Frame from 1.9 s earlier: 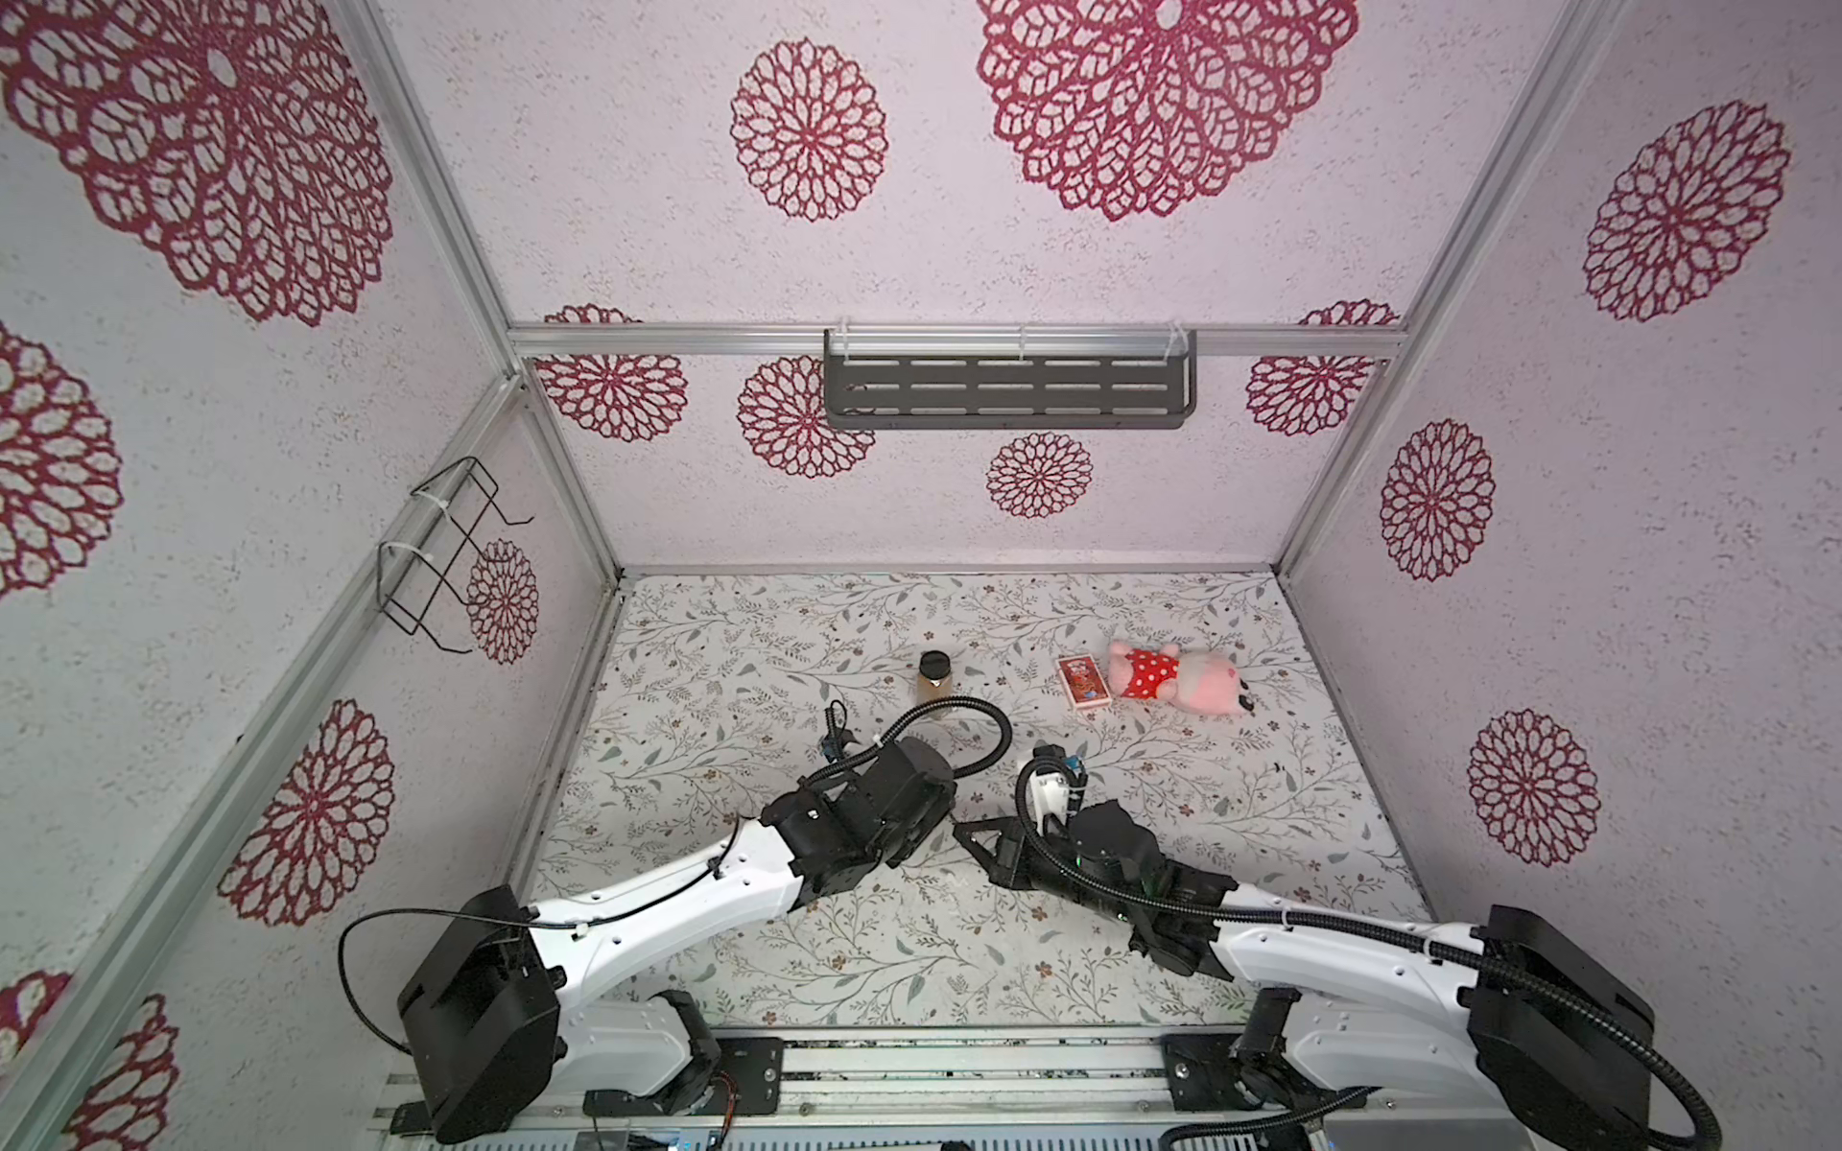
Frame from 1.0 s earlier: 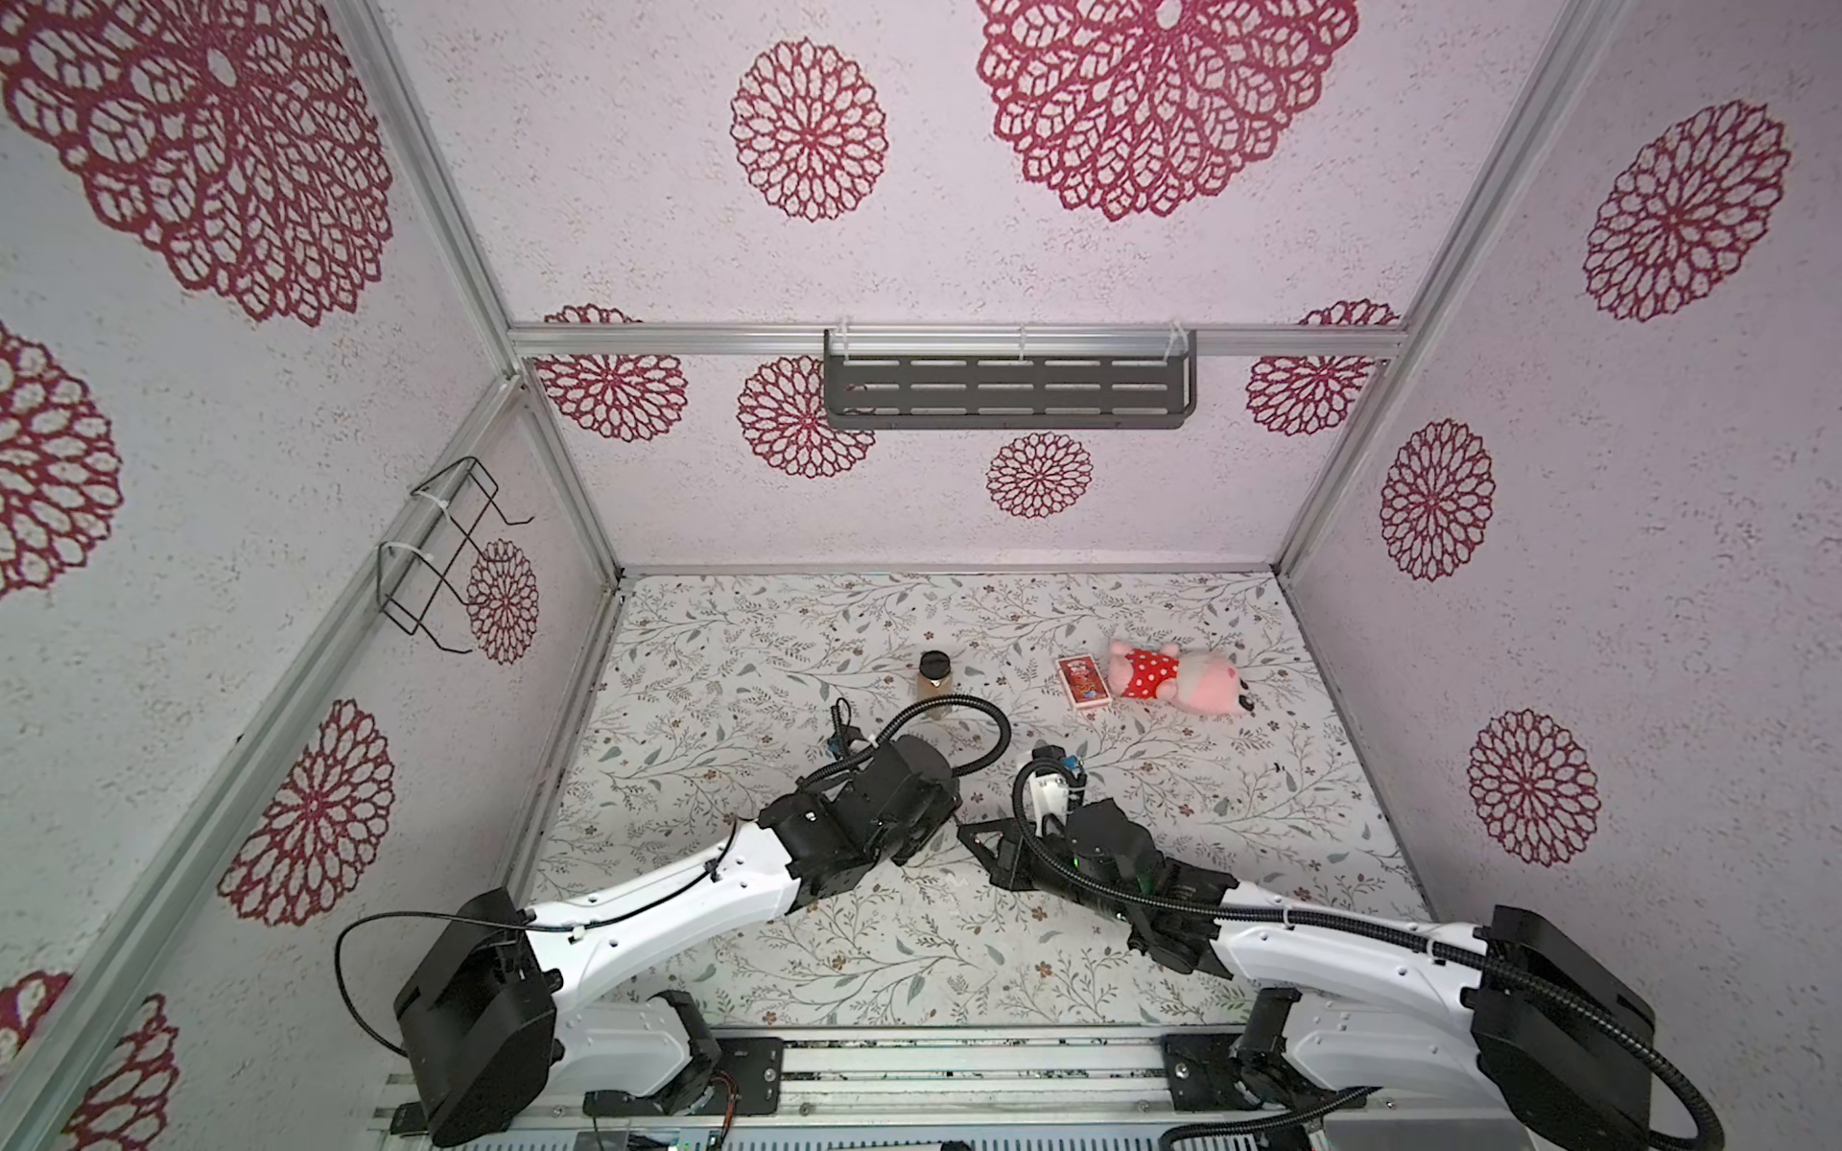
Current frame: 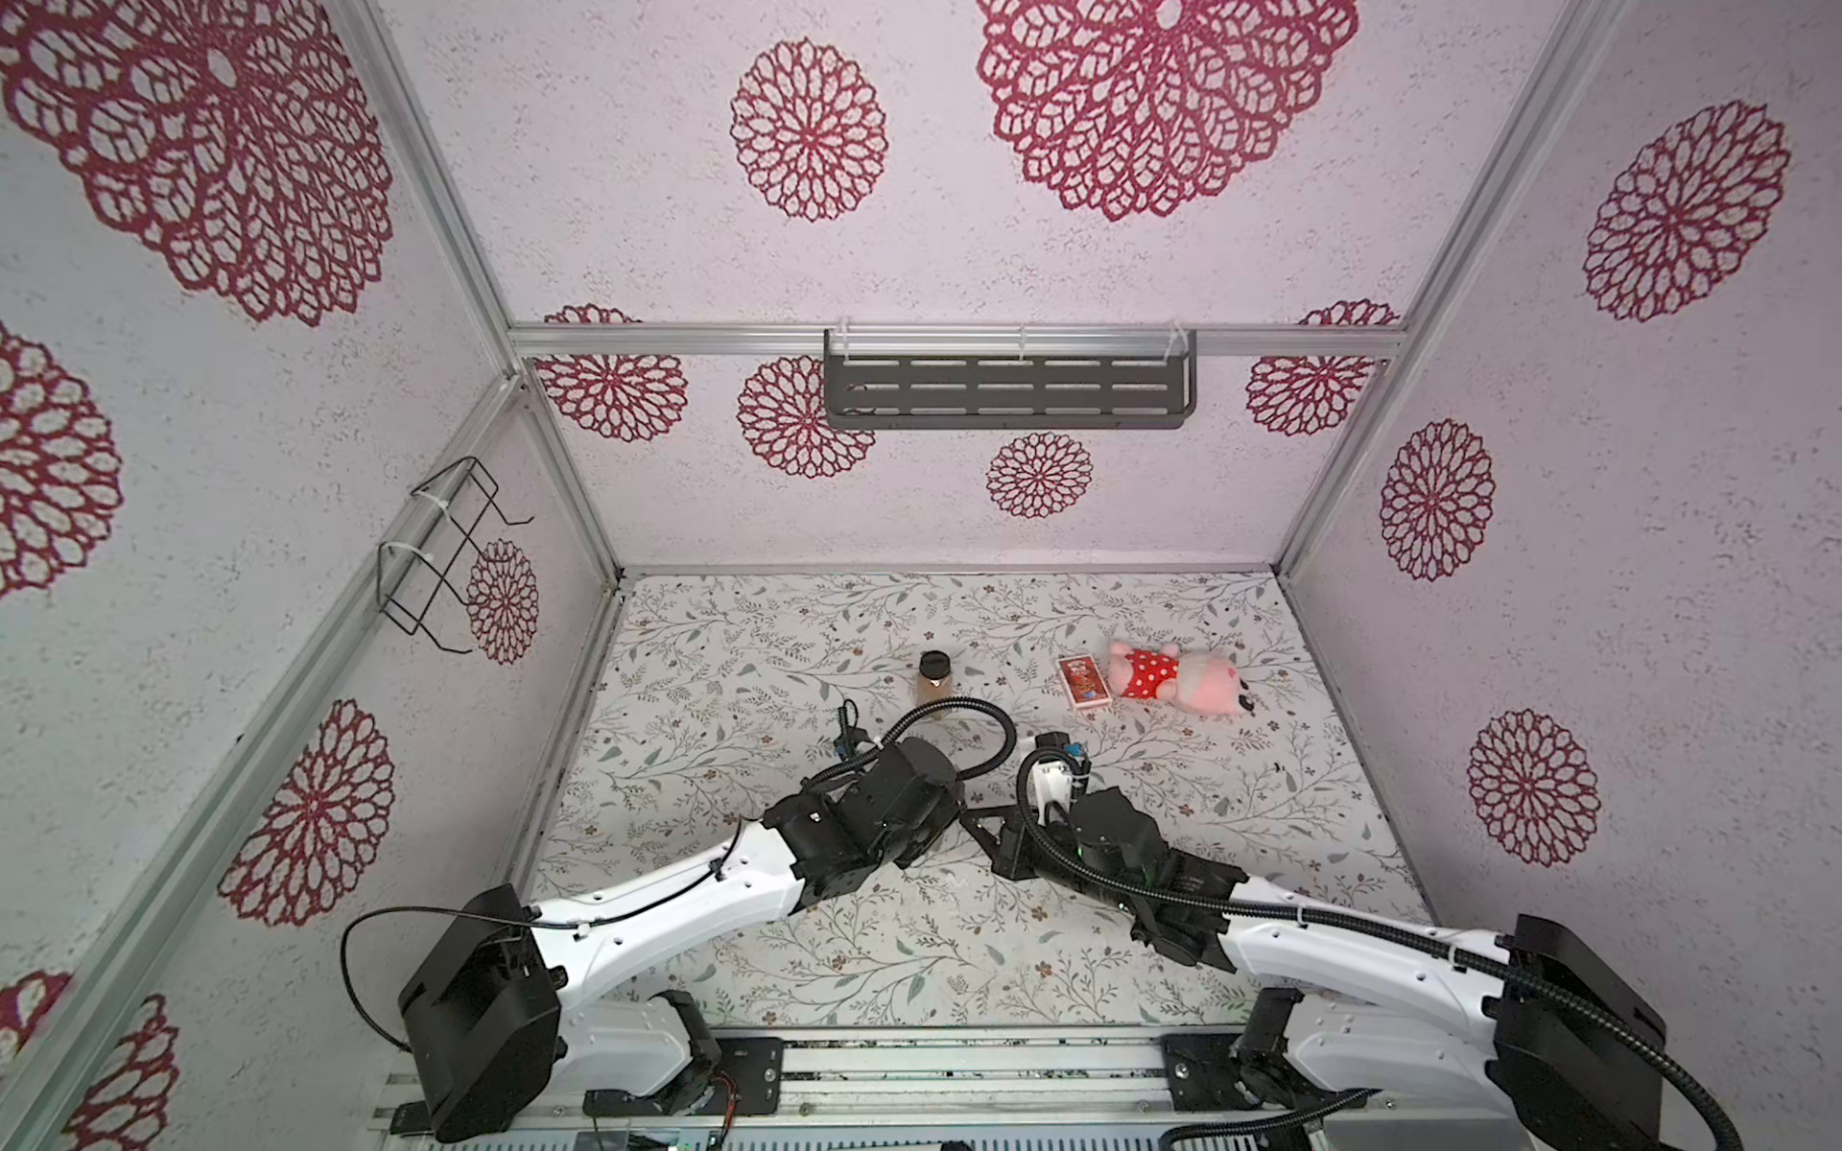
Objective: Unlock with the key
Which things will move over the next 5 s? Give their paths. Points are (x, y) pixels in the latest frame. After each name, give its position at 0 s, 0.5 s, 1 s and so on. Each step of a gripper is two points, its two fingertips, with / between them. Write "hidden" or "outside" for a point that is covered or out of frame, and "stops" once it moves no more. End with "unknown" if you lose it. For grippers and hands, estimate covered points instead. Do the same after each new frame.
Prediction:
robot's right gripper: (963, 817)/(965, 817) (966, 820)/(968, 820) (970, 822)/(972, 822) (967, 816)/(969, 816) (968, 809)/(970, 809) (973, 803)/(975, 803) (966, 798)/(968, 797) (964, 790)/(978, 786) (962, 789)/(973, 786) (959, 789)/(962, 789) (962, 775)/(963, 775)

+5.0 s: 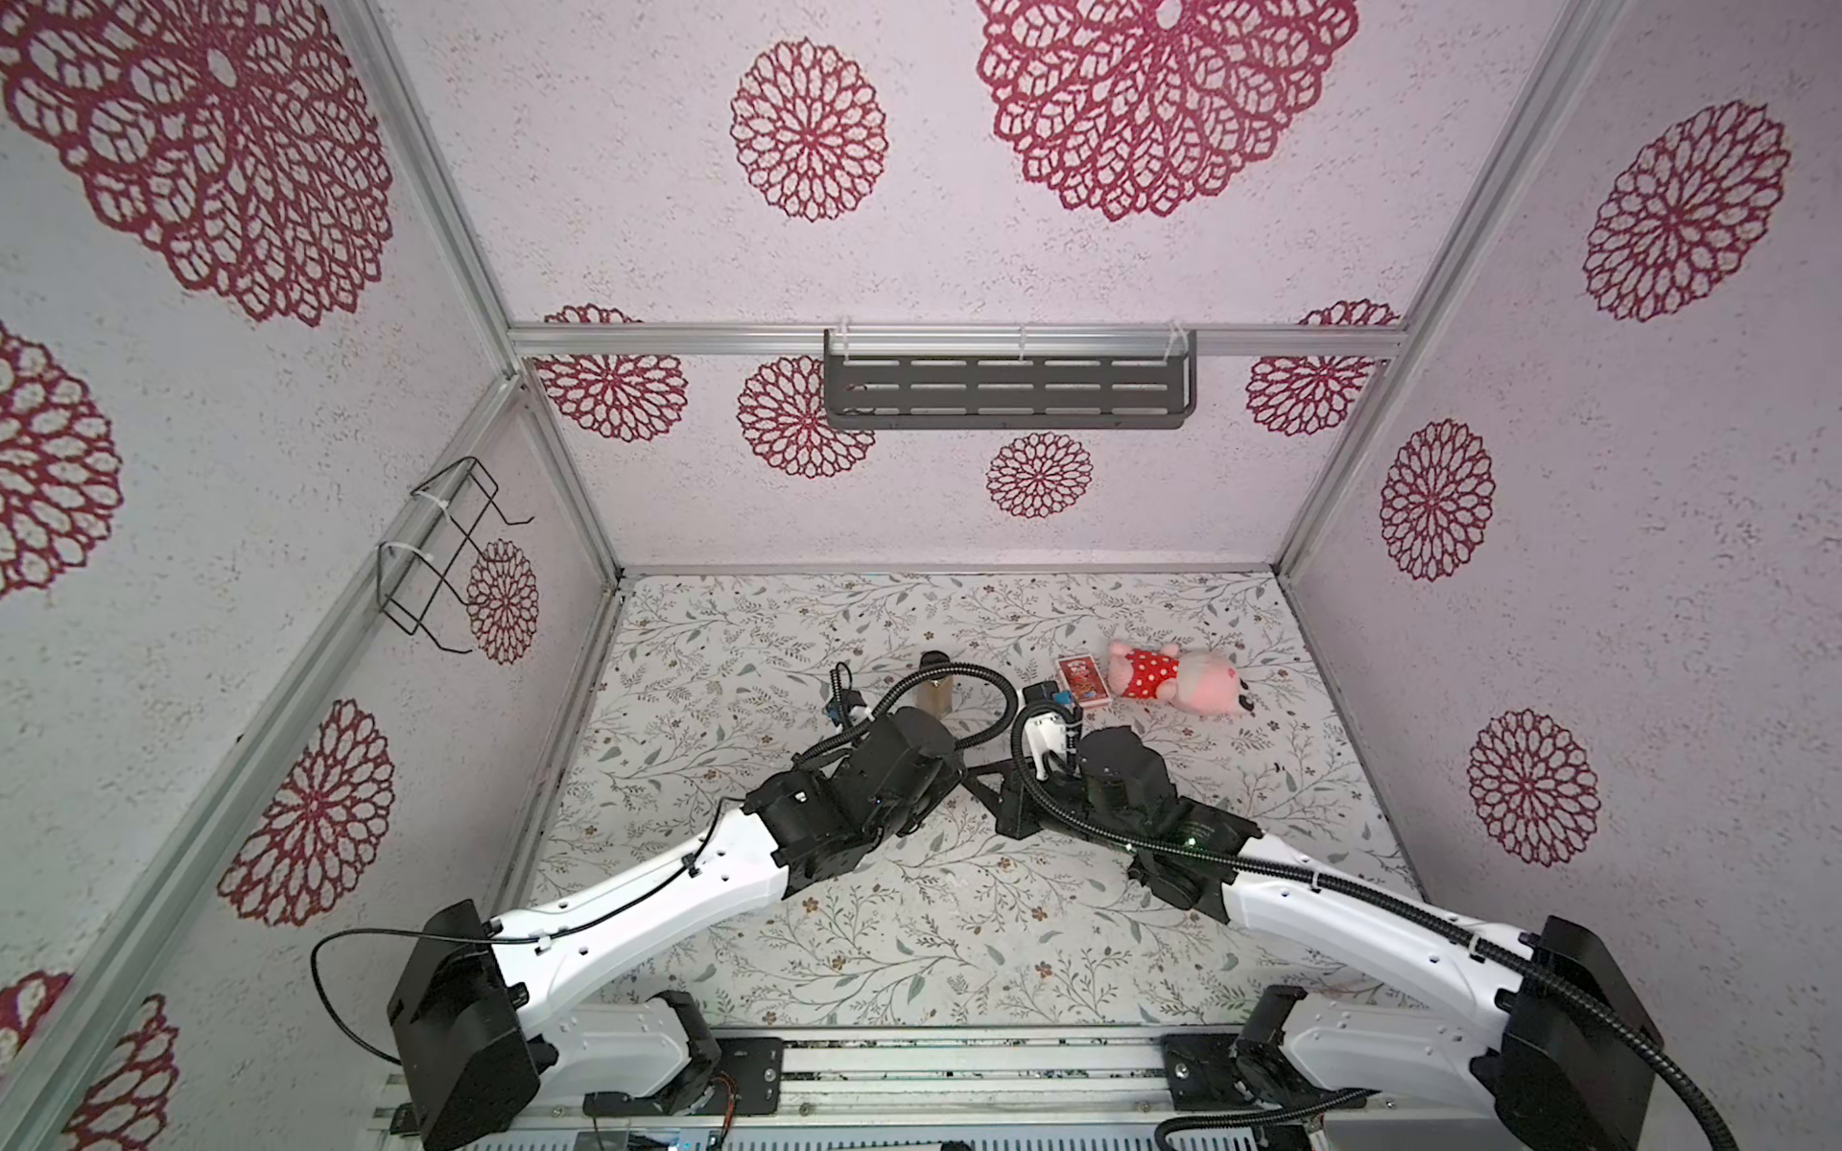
robot's left gripper: (943, 768)/(961, 748) (936, 768)/(955, 748) (938, 766)/(957, 746) (939, 762)/(957, 743) (950, 748)/(965, 729) (959, 737)/(971, 717) (925, 756)/(941, 737) (863, 775)/(888, 769) (888, 790)/(912, 800) stops
robot's right gripper: (962, 775)/(963, 775) (960, 775)/(973, 772) (957, 772)/(963, 771) (956, 767)/(957, 767) (961, 751)/(961, 751) (968, 741)/(969, 742) (955, 751)/(967, 755) (953, 735)/(978, 733) (948, 754)/(981, 743) (926, 750)/(962, 735) (907, 750)/(947, 733)

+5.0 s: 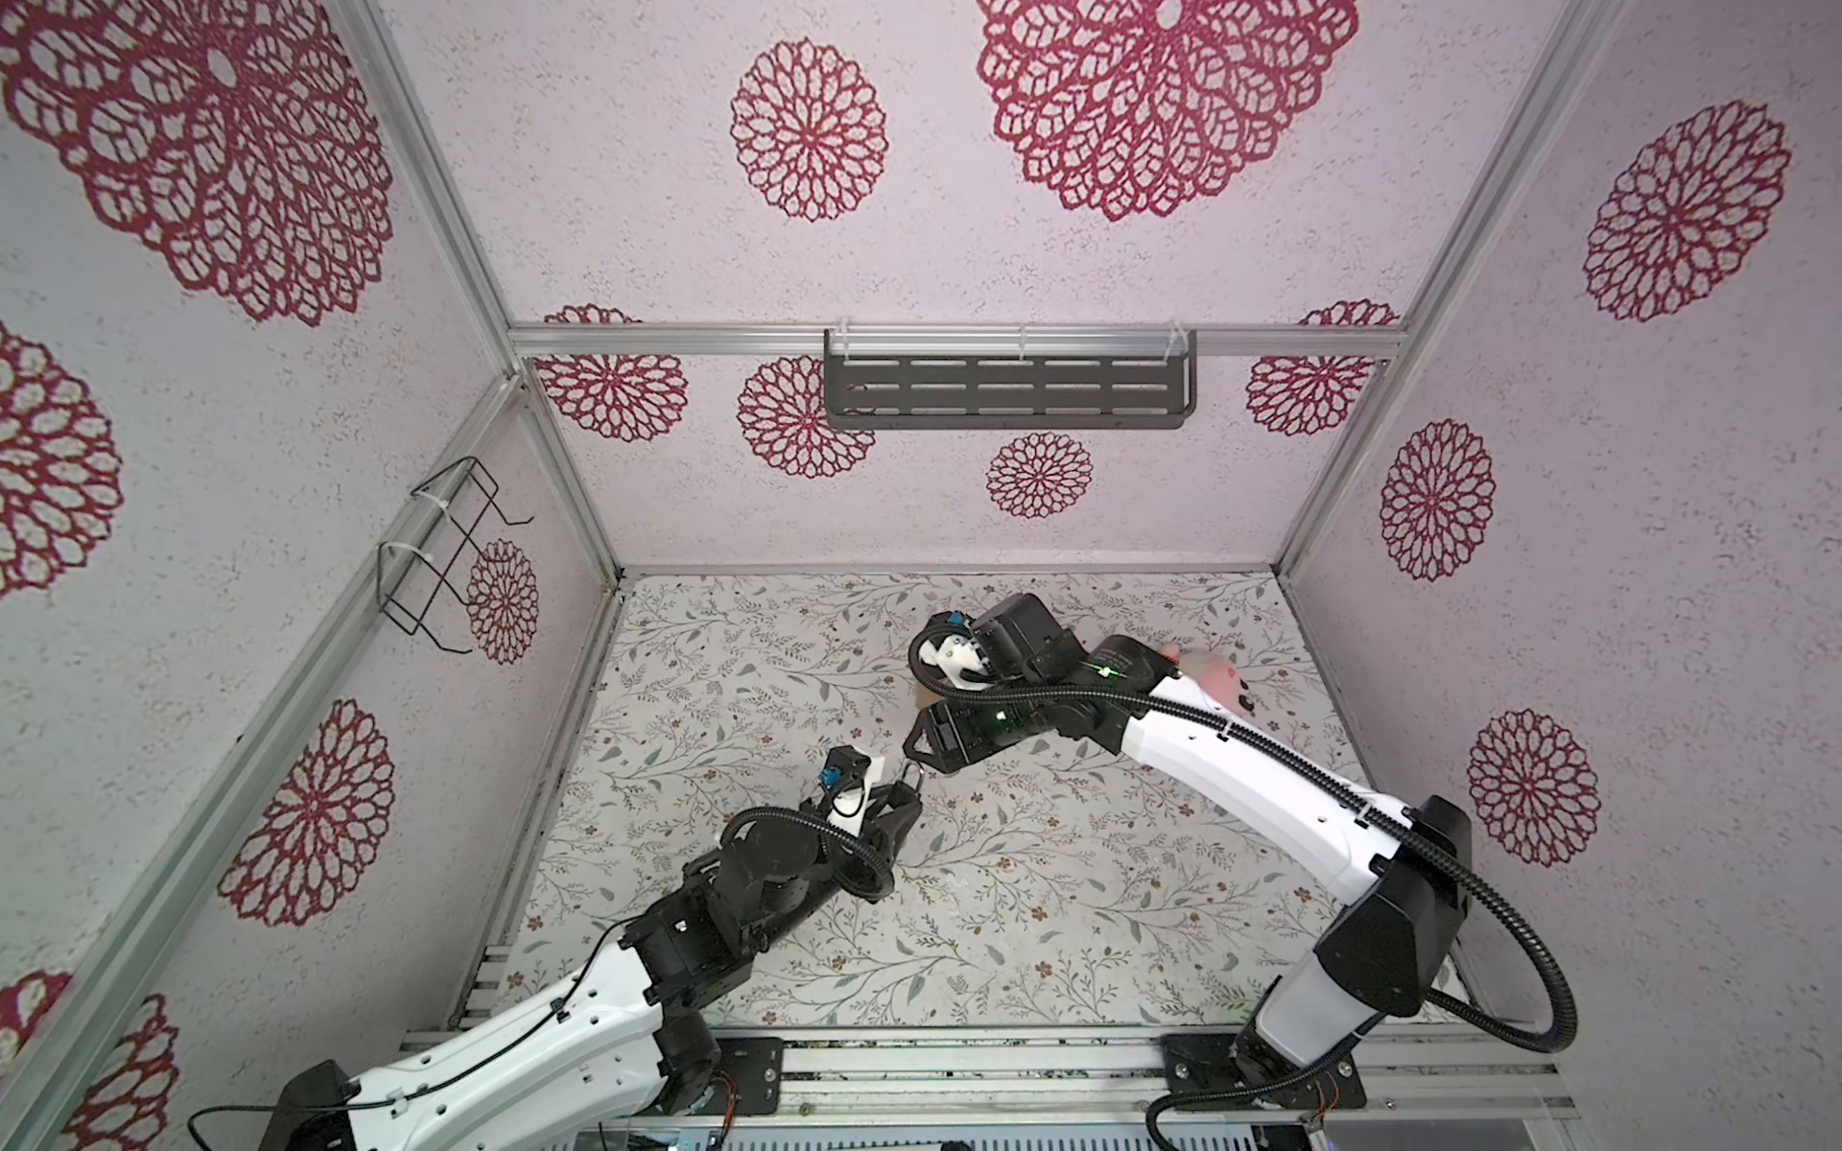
robot's right gripper: (907, 750)/(947, 733) (909, 741)/(951, 723) (913, 752)/(955, 734) (915, 751)/(957, 732) (917, 763)/(960, 743) (928, 762)/(972, 742) (957, 766)/(1001, 747) (1039, 759)/(1087, 758) (1062, 775)/(1105, 786) stops

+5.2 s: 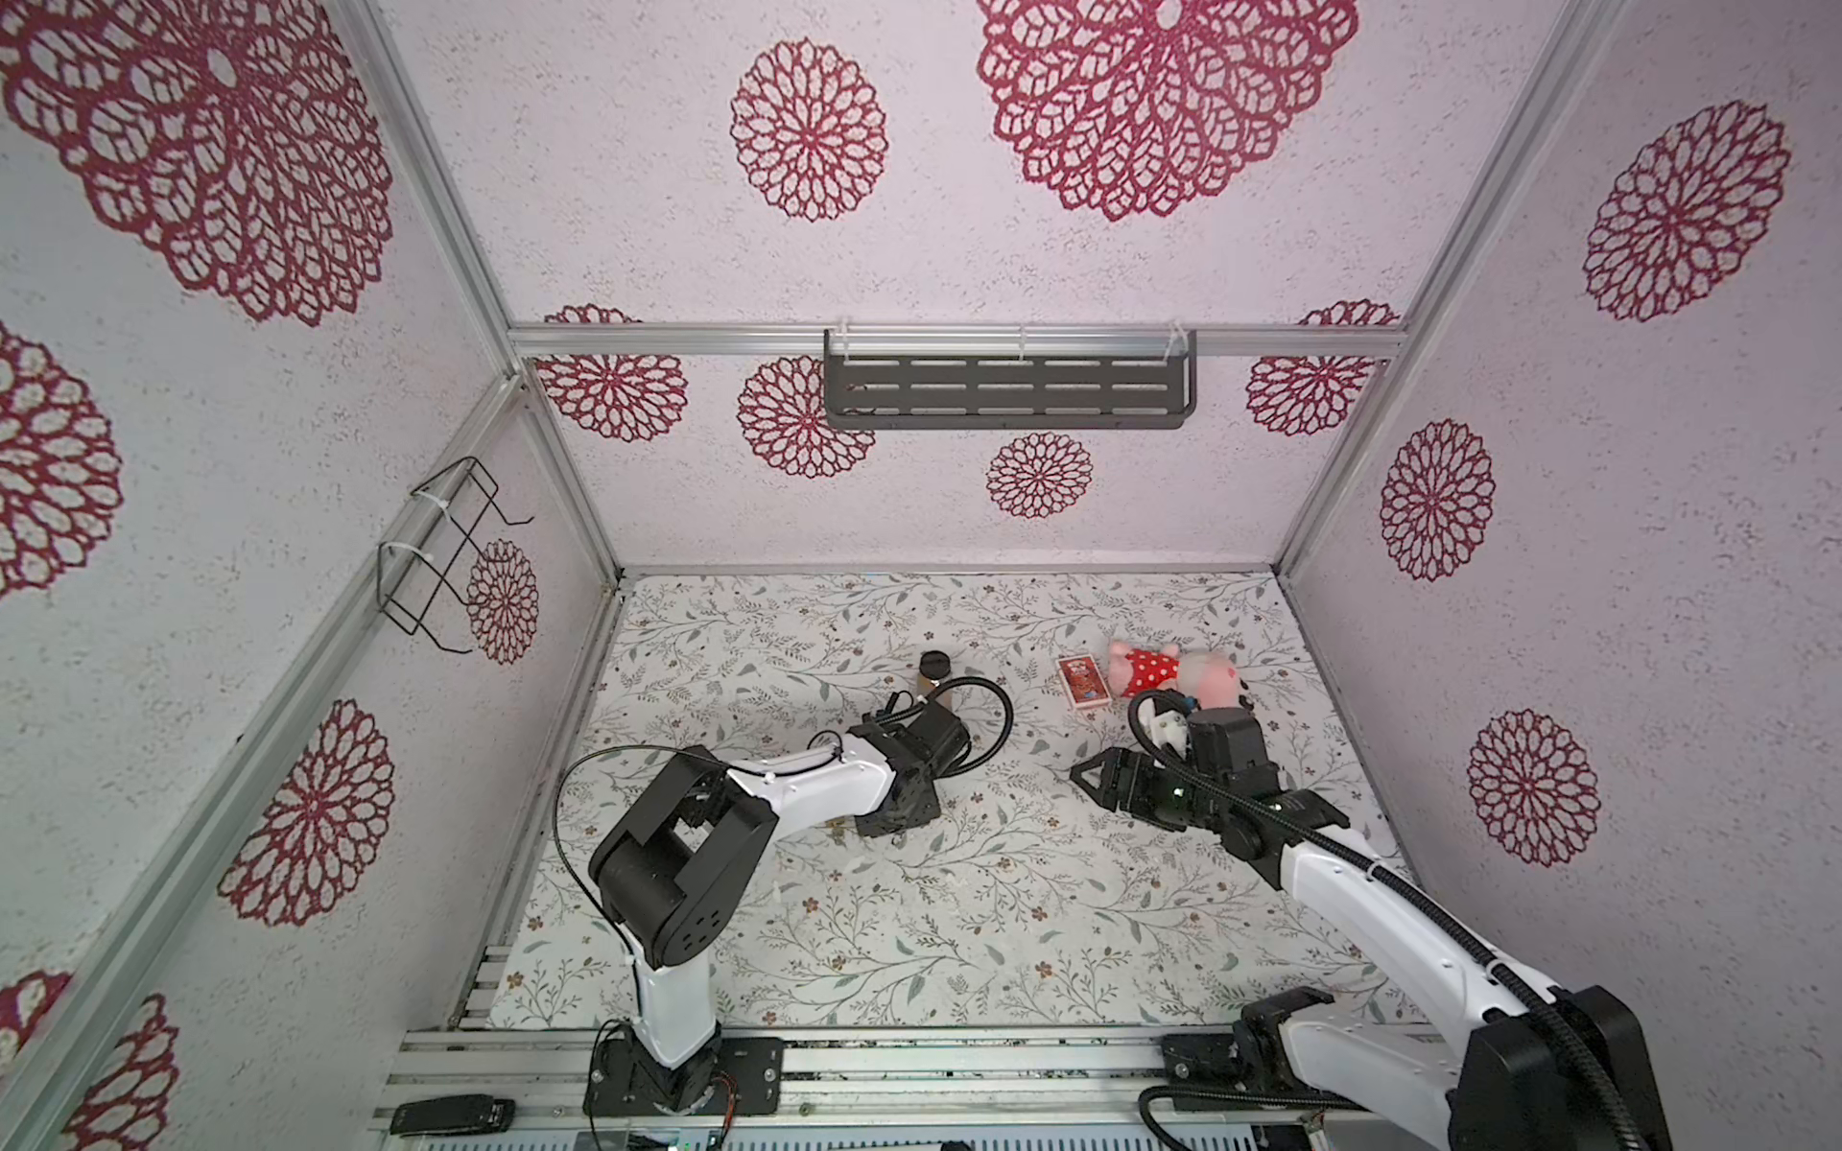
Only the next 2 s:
robot's left gripper: (882, 816)/(906, 809) (873, 813)/(914, 802) (707, 716)/(778, 674) (611, 772)/(683, 743) (613, 717)/(685, 691)
robot's right gripper: (1073, 774)/(1111, 790) (1078, 762)/(1116, 779) (1194, 702)/(1255, 734) (1208, 751)/(1279, 774) (1182, 732)/(1253, 739)

